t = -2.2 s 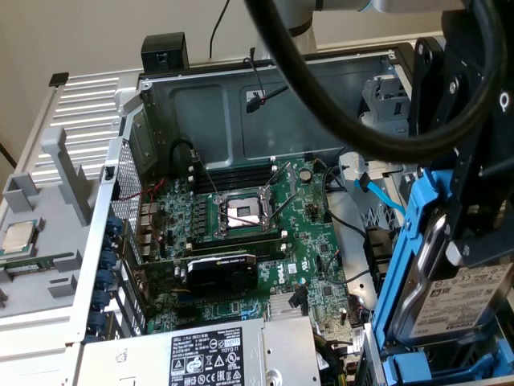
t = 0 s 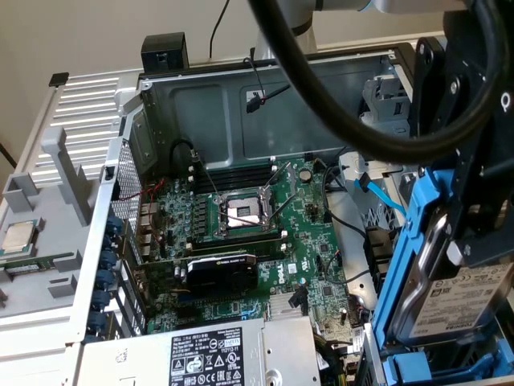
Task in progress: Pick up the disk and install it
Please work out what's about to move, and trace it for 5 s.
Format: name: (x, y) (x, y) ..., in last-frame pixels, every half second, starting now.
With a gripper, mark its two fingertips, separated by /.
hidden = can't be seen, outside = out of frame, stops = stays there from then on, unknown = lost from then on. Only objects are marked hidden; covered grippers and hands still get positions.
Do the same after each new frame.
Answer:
hard drive in blue caddy: (444, 273) (444, 273) (445, 273) (445, 272) (442, 284) (436, 313) (431, 336) stops
black two-finger gripper: (425, 233)/(442, 275) (425, 233)/(442, 275) (425, 232)/(443, 275) (426, 232)/(443, 274) (424, 229)/(444, 276) (421, 221)/(446, 282) (418, 215)/(448, 286) stops

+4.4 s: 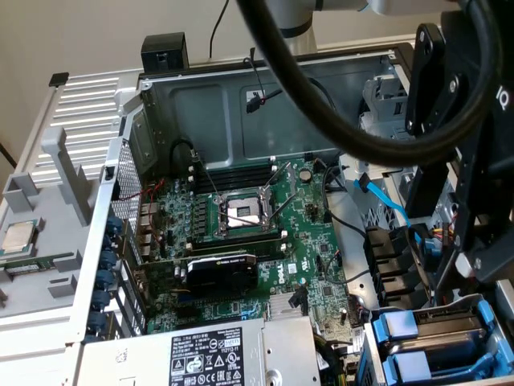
black two-finger gripper: (418, 214)/(449, 287) (418, 214)/(448, 286) (417, 208)/(446, 279) (420, 202)/(449, 271) (426, 196)/(455, 264) (432, 194)/(460, 261) (438, 191)/(465, 258) (444, 189)/(471, 255) (450, 186)/(476, 252) (453, 187)/(477, 253) (456, 189)/(477, 254)

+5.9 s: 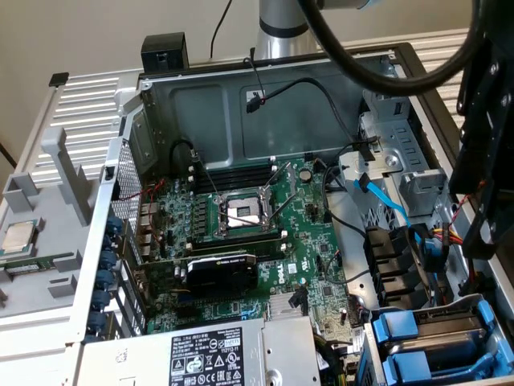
black two-finger gripper: (461, 191)/(476, 257) (463, 183)/(477, 245) (465, 174)/(478, 234) (470, 177)/(481, 236) (470, 187)/(477, 244) (466, 195)/(472, 252) (463, 198)/(468, 258) (460, 200)/(465, 262) (457, 202)/(462, 266) (454, 205)/(459, 270) (450, 210)/(454, 274)

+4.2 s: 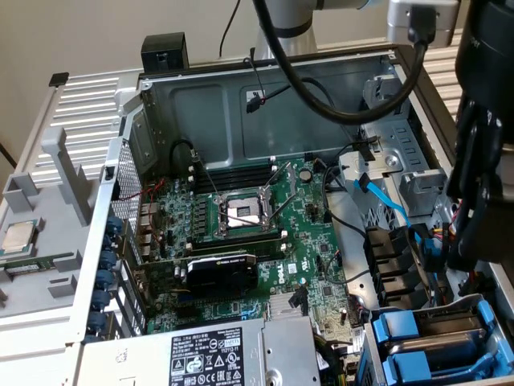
black two-finger gripper: (456, 203)/(461, 268) (453, 207)/(457, 271) (449, 212)/(453, 276) (444, 217)/(448, 281) (443, 220)/(446, 282) (441, 223)/(444, 283) (440, 226)/(442, 284) (438, 229)/(440, 285) (438, 232)/(440, 283) (438, 236)/(440, 279) (438, 240)/(440, 275)

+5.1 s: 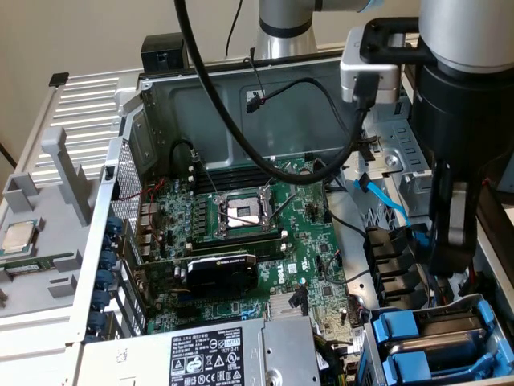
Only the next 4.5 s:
multicolored power cable bundle: (456, 254) (456, 254) (457, 254) (457, 253) (458, 254) (460, 254) (461, 254) (463, 255) (464, 258) (462, 264)
black two-finger gripper: (438, 241)/(441, 274) (438, 245)/(442, 270) (438, 248)/(441, 269) (439, 250)/(441, 267) (439, 248)/(441, 265) (440, 247)/(442, 263) (440, 246)/(442, 261) (441, 242)/(444, 260) (444, 231)/(447, 262) (445, 221)/(450, 265)

